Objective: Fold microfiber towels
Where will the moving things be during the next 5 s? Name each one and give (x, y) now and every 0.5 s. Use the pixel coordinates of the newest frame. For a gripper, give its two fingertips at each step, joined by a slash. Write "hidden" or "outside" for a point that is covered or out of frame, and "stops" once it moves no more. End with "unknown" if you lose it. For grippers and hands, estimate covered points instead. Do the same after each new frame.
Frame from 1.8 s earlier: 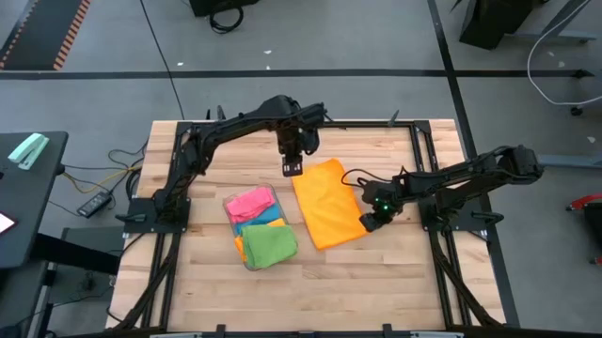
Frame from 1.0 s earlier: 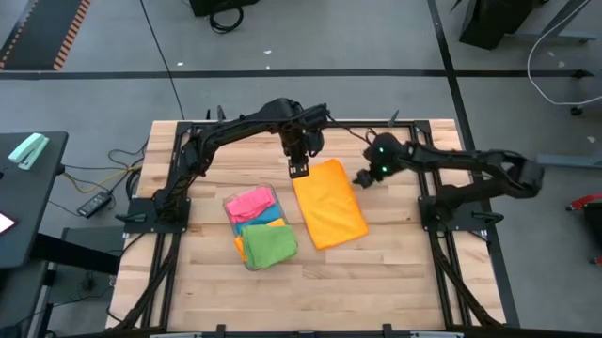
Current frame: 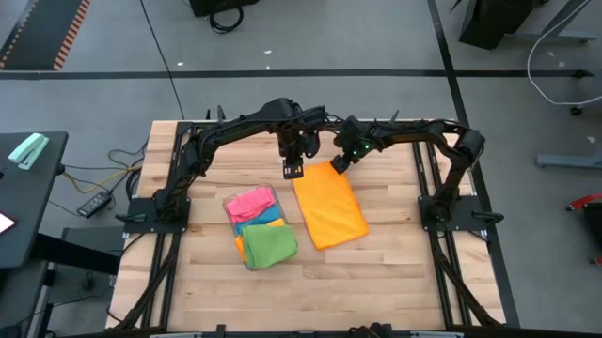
orange microfiber towel: (328, 204) (330, 199) (334, 195) (336, 194) (336, 194) (337, 194) (340, 195) (344, 198) (348, 202) (351, 204) (352, 208)
robot's left gripper: (295, 166)/(296, 170) (294, 166)/(295, 170) (302, 162)/(303, 168) (303, 155)/(306, 163) (308, 151)/(313, 160) (307, 153)/(311, 160) (305, 152)/(307, 160) (303, 161)/(305, 168) (324, 198)/(325, 206) (324, 206)/(327, 214) (321, 206)/(323, 214)
robot's right gripper: (334, 168)/(341, 163) (336, 167)/(337, 167) (338, 154)/(339, 154) (340, 161)/(340, 161) (339, 162)/(339, 162) (340, 160)/(340, 160) (348, 170)/(348, 170) (361, 176)/(361, 175) (365, 180)/(364, 180) (372, 192)/(372, 192) (373, 198)/(373, 198)

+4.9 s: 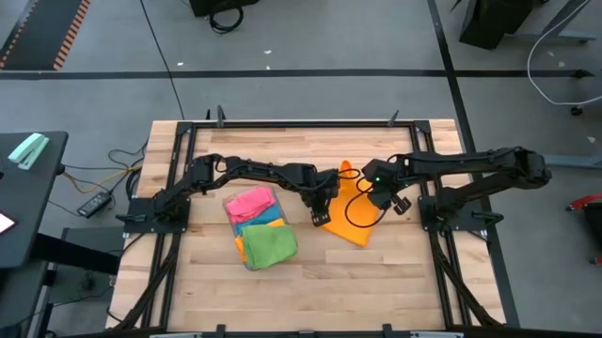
robot's left gripper: (321, 206)/(323, 214) (320, 206)/(323, 213) (320, 206)/(323, 214) (324, 207)/(327, 215) (324, 201)/(332, 208) (329, 203)/(337, 209) (334, 198)/(334, 198) (333, 183)/(333, 184) (328, 187)/(329, 188) stops
robot's right gripper: (374, 195)/(373, 195) (373, 211)/(373, 211) (367, 209)/(367, 208) (367, 208)/(367, 207) (366, 208)/(366, 207) (366, 207)/(365, 207) (365, 204)/(365, 204) (369, 204)/(369, 204) (368, 207)/(368, 207) (367, 208)/(367, 208) (368, 215)/(368, 214)

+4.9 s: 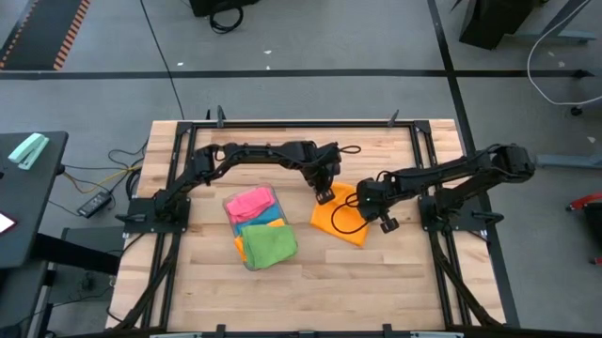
orange microfiber towel: (343, 212) (343, 213) (343, 213) (343, 213) (342, 212) (340, 210) (341, 211) (341, 211) (341, 211) (342, 204) (342, 194)
robot's left gripper: (327, 190)/(328, 191) (326, 191)/(327, 193) (324, 193)/(326, 198) (329, 194)/(330, 198) (346, 191)/(348, 201) (333, 191)/(335, 200) (331, 186)/(332, 195) (327, 172)/(331, 183) (327, 179)/(329, 188) (327, 186)/(327, 188) (329, 166)/(330, 167)
robot's right gripper: (368, 214)/(368, 213) (370, 221)/(367, 214) (377, 222)/(372, 212) (359, 208)/(360, 199) (356, 200)/(359, 193) (364, 203)/(366, 198) (359, 200)/(361, 195) (360, 191)/(364, 185) (366, 198)/(370, 191) (368, 194)/(368, 194) (363, 172)/(363, 172)

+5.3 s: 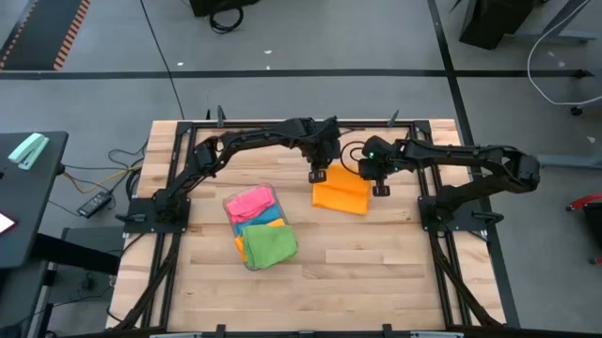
robot's left gripper: (327, 167)/(327, 168) (325, 167)/(325, 171) (332, 184)/(332, 190) (323, 187)/(325, 190) (326, 186)/(327, 189) (324, 180)/(325, 182) (325, 183)/(326, 185) (325, 185)/(326, 187) (326, 185)/(326, 187) (326, 185)/(326, 187) (330, 191)/(330, 193)
robot's right gripper: (367, 174)/(366, 173) (367, 171)/(367, 171) (367, 173)/(367, 172) (366, 175)/(366, 174) (368, 176)/(368, 175) (371, 192)/(371, 190) (368, 200)/(370, 194) (363, 183)/(369, 175) (354, 185)/(360, 178) stops

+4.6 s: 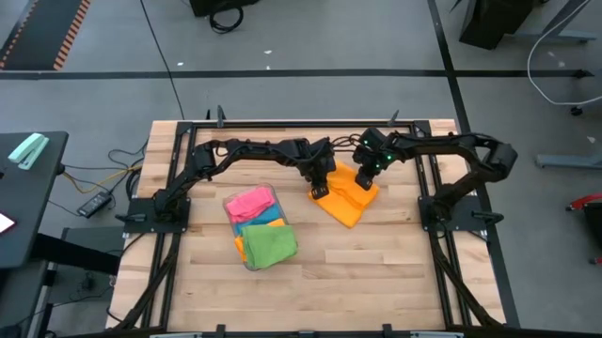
orange microfiber towel: (344, 193) (344, 194) (344, 195) (343, 197) (353, 185) (353, 185) (350, 186) (348, 188) stops
robot's left gripper: (326, 186)/(327, 188) (330, 195)/(330, 196) (329, 200)/(329, 202) (329, 200)/(329, 201) (328, 196)/(329, 198) (330, 196)/(331, 198) (329, 194)/(329, 196) (325, 203)/(326, 204) (314, 210)/(314, 210) (315, 202)/(315, 203) (315, 203)/(315, 203)

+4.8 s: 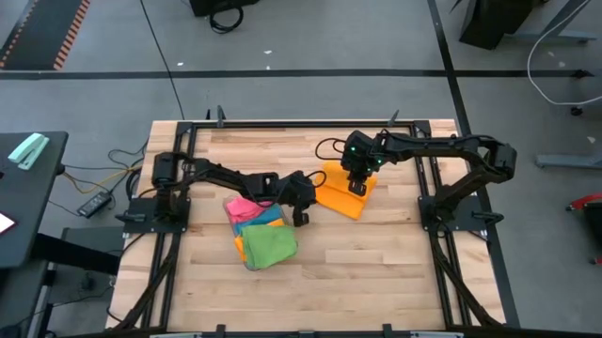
robot's right gripper: (349, 179)/(349, 179) (346, 184)/(346, 184) (345, 182)/(345, 181) (348, 173)/(348, 173) (342, 180)/(342, 180) (341, 178)/(342, 177) (339, 189)/(339, 188) (337, 203)/(339, 195) (338, 193)/(342, 182) (337, 183)/(340, 172) (342, 189)/(345, 179)

